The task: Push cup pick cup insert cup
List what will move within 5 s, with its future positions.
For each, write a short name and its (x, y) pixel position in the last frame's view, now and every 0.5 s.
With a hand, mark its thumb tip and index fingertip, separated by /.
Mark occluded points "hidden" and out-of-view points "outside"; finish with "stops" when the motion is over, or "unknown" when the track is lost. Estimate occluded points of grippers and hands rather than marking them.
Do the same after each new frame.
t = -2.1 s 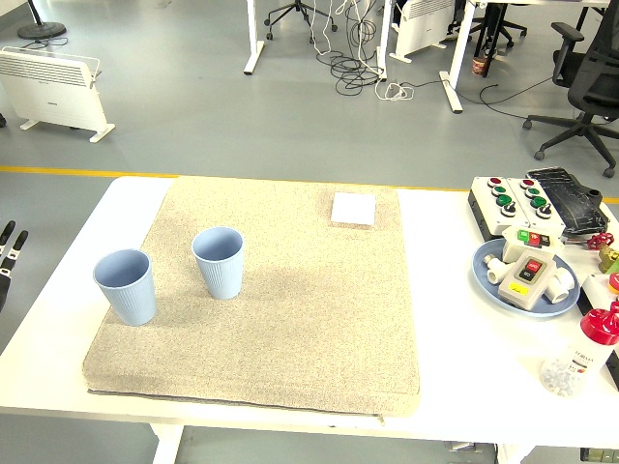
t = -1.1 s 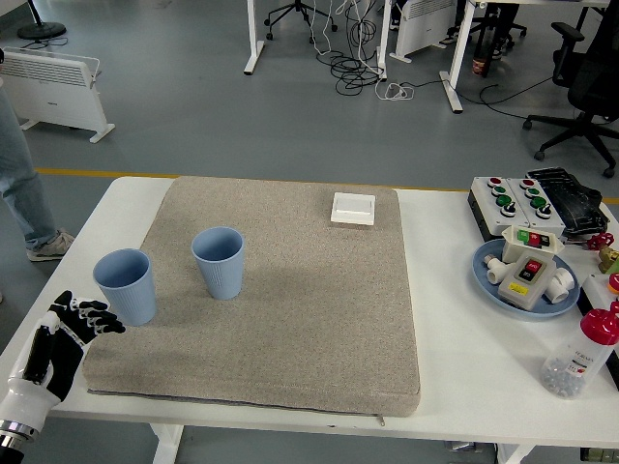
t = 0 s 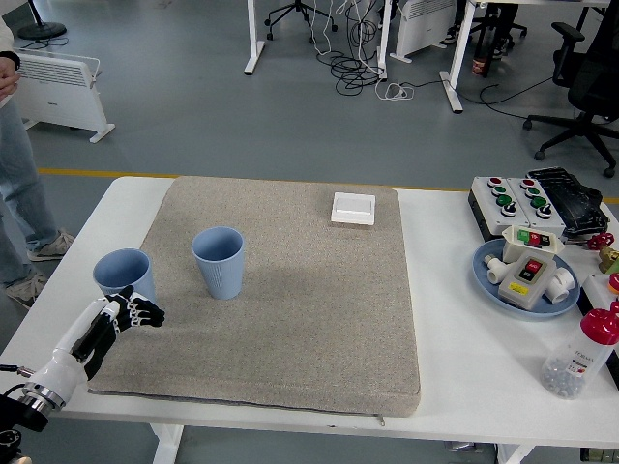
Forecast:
blue ribbed cup: (127, 286) (127, 286) (127, 285) (126, 282) (125, 282) (126, 282) (128, 277) (131, 271) (133, 264) (136, 258) (138, 253)
black and white robot hand: (130, 287)/(156, 307) (130, 292)/(153, 312) (129, 294)/(150, 317) (128, 293)/(148, 316) (129, 295)/(149, 318) (132, 297)/(152, 320) (136, 293)/(153, 316) (138, 286)/(155, 308) (140, 277)/(157, 299) (142, 269)/(160, 291) (144, 262)/(162, 283)

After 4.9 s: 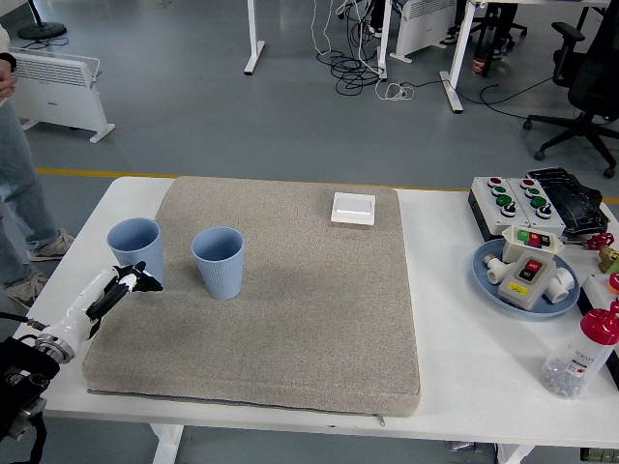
blue ribbed cup: (220, 262) (220, 262) (220, 262) (220, 262) (220, 262) (220, 262) (220, 262) (220, 262) (230, 245) (162, 142) (130, 173)
black and white robot hand: (143, 264)/(161, 285) (149, 253)/(166, 276) (139, 246)/(159, 266) (152, 206)/(174, 214) (241, 227)/(240, 188) (254, 262)/(252, 204) (238, 281)/(246, 218) (225, 277)/(244, 233) (235, 260)/(251, 212) (171, 160)/(180, 103) (140, 188)/(146, 136)

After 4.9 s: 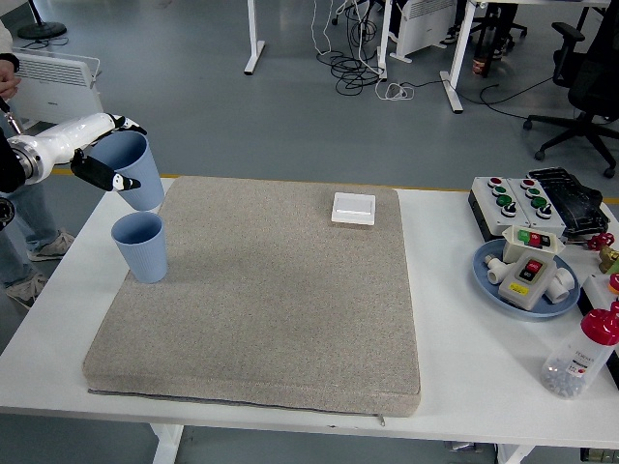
blue ribbed cup: (130, 169) (130, 188) (126, 200) (129, 215) (137, 239) stops
black and white robot hand: (140, 185)/(146, 132) (140, 203)/(148, 153) (136, 214)/(145, 165) (138, 226)/(145, 179) (164, 213)/(151, 178) (156, 142)/(143, 103) (58, 173)/(56, 161) (0, 220)/(10, 217) (0, 263)/(26, 250) (0, 263)/(35, 250) (1, 262)/(36, 250)

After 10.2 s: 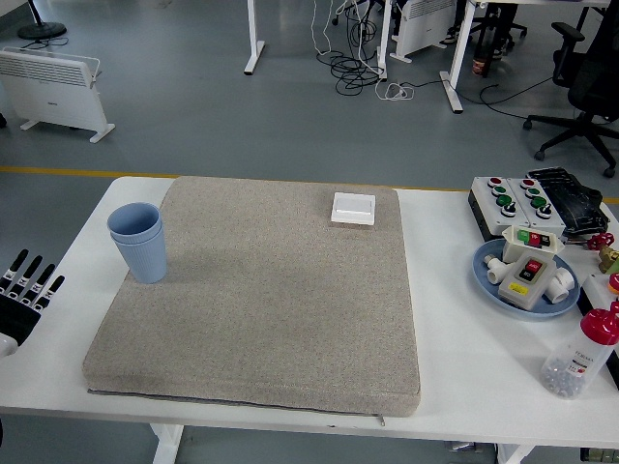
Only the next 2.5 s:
black and white robot hand: (0, 263)/(25, 250) (0, 267)/(20, 254) (0, 272)/(15, 260) stops

